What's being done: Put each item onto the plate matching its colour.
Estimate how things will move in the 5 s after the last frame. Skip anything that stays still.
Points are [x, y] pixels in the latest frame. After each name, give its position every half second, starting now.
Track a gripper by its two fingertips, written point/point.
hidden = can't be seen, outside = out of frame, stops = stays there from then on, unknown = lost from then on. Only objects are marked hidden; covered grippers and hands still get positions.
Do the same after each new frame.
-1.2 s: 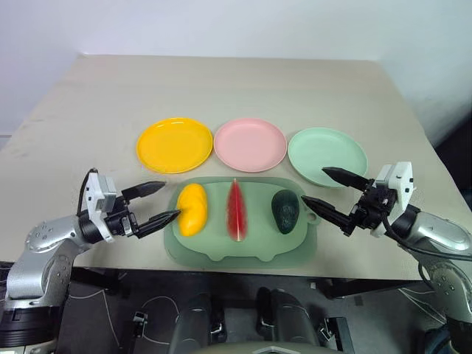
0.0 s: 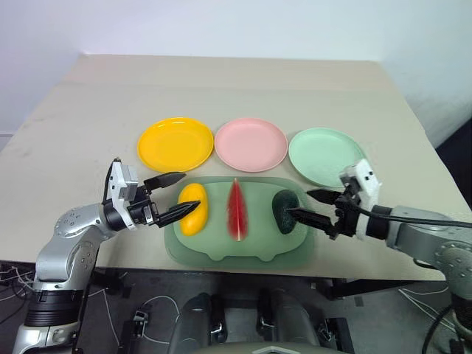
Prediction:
dark green avocado: [285, 211] [285, 210] [302, 188] [326, 156] [329, 156] [330, 156] [329, 156] [329, 156] [329, 156] [329, 156] hidden
red watermelon slice: [236, 211] [236, 211] [236, 211] [236, 211] [235, 211] [235, 211] [235, 211] [237, 210] [236, 210] [236, 209] [236, 188]
left gripper: [186, 174]/[201, 201] [185, 175]/[200, 202] [180, 179]/[196, 205] [176, 180]/[192, 206] [176, 178]/[194, 204] [176, 180]/[192, 207] [178, 177]/[194, 205] [184, 170]/[201, 198] stops
right gripper: [306, 192]/[286, 210] [292, 194]/[273, 209] [304, 175]/[286, 189] [326, 146]/[309, 157] [327, 149]/[311, 159] [295, 157]/[278, 171] [260, 177]/[241, 190] [242, 191]/[219, 208] [243, 198]/[223, 219] [241, 201]/[227, 217] [240, 182]/[229, 196]

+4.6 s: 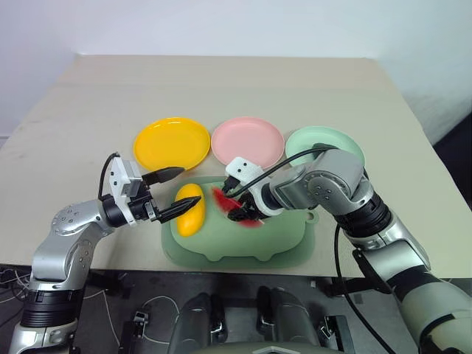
red watermelon slice: [236, 209] [237, 183] [237, 158] [237, 138] [237, 138] [239, 138] [240, 137] [244, 138] [247, 138] stops
yellow mango: [190, 209] [188, 210] [185, 211] [183, 212] [183, 212] [184, 211] [186, 210] [188, 209] [194, 206] [195, 196] [182, 171]
left gripper: [185, 170]/[201, 197] [182, 171]/[199, 198] [179, 173]/[197, 200] [176, 175]/[194, 202] [173, 175]/[191, 202] [166, 179]/[185, 205] [163, 180]/[186, 203] [168, 183]/[194, 198] [179, 191]/[207, 199] [187, 188]/[214, 196] [174, 166]/[200, 172]
right gripper: [240, 201]/[228, 216] [240, 177]/[229, 191] [241, 153]/[229, 165] [243, 132]/[229, 144] [249, 113]/[228, 129] [263, 124]/[241, 146] [266, 149]/[247, 178] [262, 159]/[246, 190] [263, 164]/[250, 197] [268, 170]/[254, 202] [266, 170]/[251, 201]

